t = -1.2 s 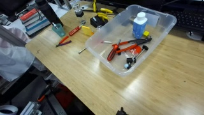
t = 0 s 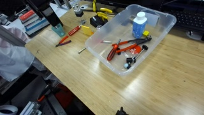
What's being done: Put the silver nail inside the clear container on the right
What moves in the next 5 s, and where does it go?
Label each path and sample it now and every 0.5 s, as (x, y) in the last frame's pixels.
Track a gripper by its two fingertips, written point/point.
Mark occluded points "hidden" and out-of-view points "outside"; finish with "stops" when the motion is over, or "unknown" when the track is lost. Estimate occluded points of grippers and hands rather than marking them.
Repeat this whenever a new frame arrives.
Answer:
silver nail: (83, 50) (83, 50) (83, 50) (83, 50) (83, 50) (83, 50) (83, 50) (83, 50) (83, 51) (83, 52) (82, 44)
gripper: (57, 24)/(45, 17) (60, 25)/(47, 17) (75, 33)/(62, 25) (75, 37)/(62, 29) (77, 44)/(66, 37) (79, 49)/(68, 43) (84, 51)/(74, 46) (87, 52)/(79, 46) (88, 52)/(84, 48) (87, 51)/(87, 50) (84, 48)/(84, 47)

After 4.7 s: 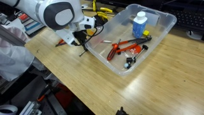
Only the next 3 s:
silver nail: (84, 52) (81, 40) (79, 27) (102, 21) (107, 37) (111, 45) (112, 46)
gripper: (86, 50)/(86, 49) (84, 44)/(83, 44) (83, 22)/(82, 22) (107, 12)/(106, 11) (113, 32)/(112, 31) (111, 38)/(109, 36) (111, 35)/(106, 31)

